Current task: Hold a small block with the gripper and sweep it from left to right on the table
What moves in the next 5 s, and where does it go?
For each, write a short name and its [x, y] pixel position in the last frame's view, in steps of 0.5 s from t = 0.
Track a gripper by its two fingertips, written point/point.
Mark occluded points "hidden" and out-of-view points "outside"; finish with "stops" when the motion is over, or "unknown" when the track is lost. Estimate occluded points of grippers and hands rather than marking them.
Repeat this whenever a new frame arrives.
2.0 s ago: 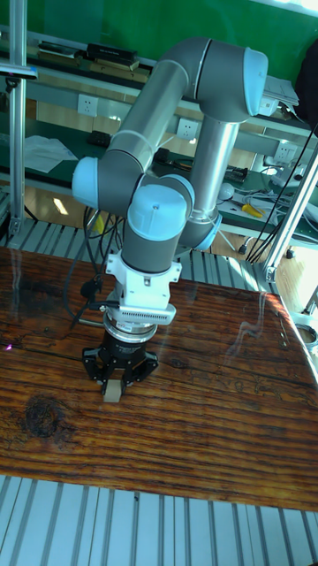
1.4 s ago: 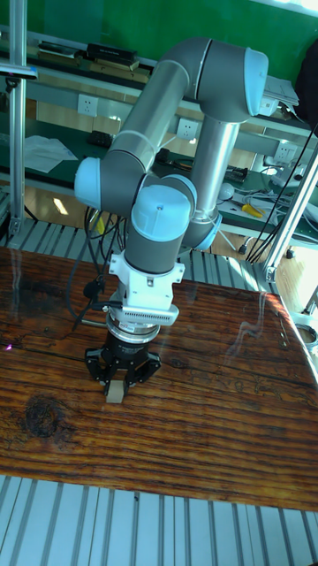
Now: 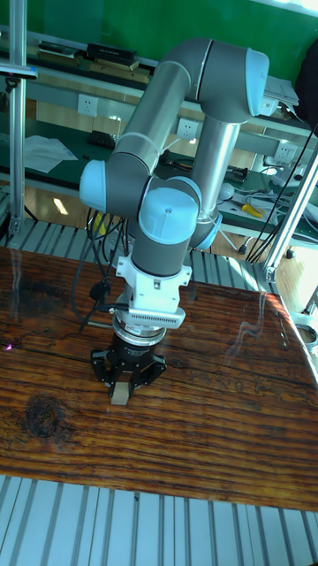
small wooden block: [120, 393] [123, 394] [125, 394] [127, 395] [129, 395] [130, 396] [132, 397] [132, 397] [133, 398] [134, 398] [137, 399]
black two-finger gripper: [111, 394]/[130, 396] [113, 395]/[132, 397] [115, 395]/[134, 397] [117, 396]/[136, 398] [119, 396]/[138, 398] [121, 397]/[140, 399] [122, 398]/[141, 400] [122, 398]/[142, 400] [123, 399]/[142, 401] [124, 399]/[143, 401] [128, 400]/[147, 402]

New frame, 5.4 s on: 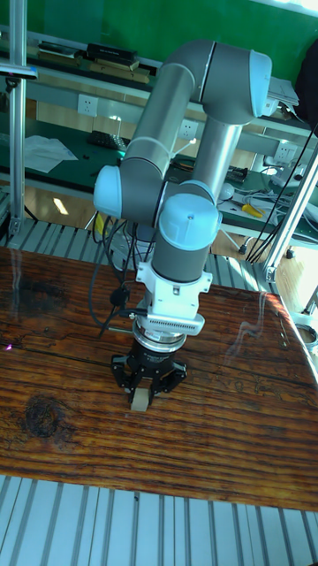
small wooden block: [140, 399] [141, 400] [143, 401] [145, 401] [149, 402] [154, 404] [158, 405] [162, 406] [166, 407] [170, 408] [174, 409]
black two-finger gripper: [131, 400]/[150, 403] [132, 401]/[151, 404] [133, 402]/[152, 404] [136, 402]/[155, 406] [139, 403]/[158, 407] [143, 404]/[163, 408] [148, 405]/[167, 409] [152, 406]/[171, 410] [156, 407]/[175, 411] [160, 408]/[179, 412] [164, 409]/[183, 413]

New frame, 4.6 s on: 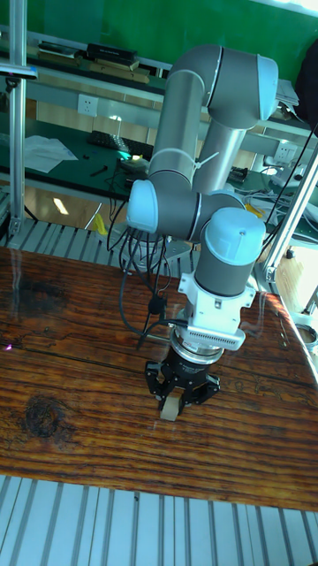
small wooden block: [170, 408] [175, 409] [180, 411] [190, 413] [201, 415] [209, 417] [210, 417] [210, 417] [211, 417] [213, 418] [217, 418]
black two-finger gripper: [160, 408]/[180, 412] [165, 409]/[184, 413] [170, 410]/[189, 415] [180, 412]/[200, 416] [191, 414]/[210, 419] [200, 416]/[219, 421] [201, 416]/[220, 422] [201, 416]/[220, 422] [201, 416]/[220, 422] [203, 417]/[223, 422] [207, 417]/[226, 423]

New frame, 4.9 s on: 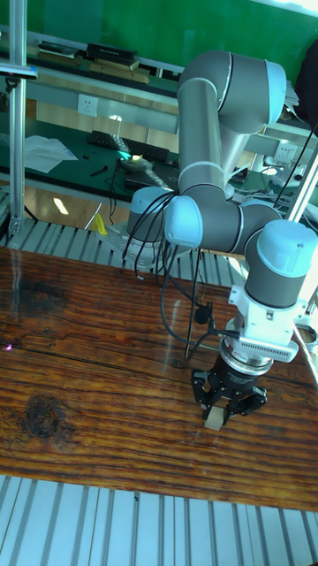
small wooden block: [215, 418] [222, 418] [229, 419] [233, 416] [231, 409] [230, 403] [226, 402] [228, 408] [231, 413] [231, 414] [231, 415]
black two-finger gripper: [205, 417]/[225, 423] [212, 418]/[231, 423] [219, 418]/[238, 423] [223, 416]/[242, 421] [221, 409]/[241, 414] [220, 403]/[240, 407] [215, 402]/[236, 406] [218, 409]/[239, 412] [221, 414]/[242, 417] [221, 415]/[241, 418] [221, 416]/[241, 419]

